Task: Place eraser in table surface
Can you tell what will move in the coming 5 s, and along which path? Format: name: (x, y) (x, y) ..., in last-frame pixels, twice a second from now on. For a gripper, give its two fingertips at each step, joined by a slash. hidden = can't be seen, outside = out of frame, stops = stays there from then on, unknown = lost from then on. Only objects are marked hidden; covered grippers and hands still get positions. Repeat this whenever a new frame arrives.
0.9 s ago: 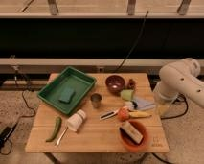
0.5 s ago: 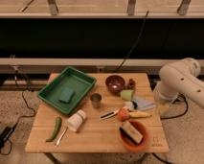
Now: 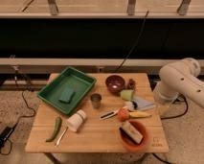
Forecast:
rectangular whiteboard eraser: (131, 133) (131, 133) (131, 133) (131, 133) (131, 133) (131, 133) (131, 133) (131, 133) (131, 133) (132, 133) (132, 124)
robot's right gripper: (156, 116)/(151, 97) (156, 116)/(151, 97) (156, 116)/(151, 97) (155, 117)/(152, 98) (142, 126)/(142, 107) (131, 134)/(133, 114) (127, 136)/(130, 118) (124, 138)/(129, 121) (125, 136)/(129, 123) (128, 130)/(129, 129) (130, 123)/(130, 122)

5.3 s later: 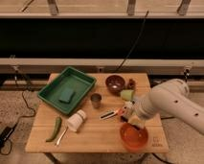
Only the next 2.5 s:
rectangular whiteboard eraser: (133, 118) (118, 114) (107, 117) (100, 122) (102, 124) (105, 126)
robot's right gripper: (129, 116)/(130, 114) (114, 111)/(114, 110) (99, 116)/(99, 114) (96, 122)/(95, 120) (99, 131)/(97, 117) (103, 135)/(100, 116)

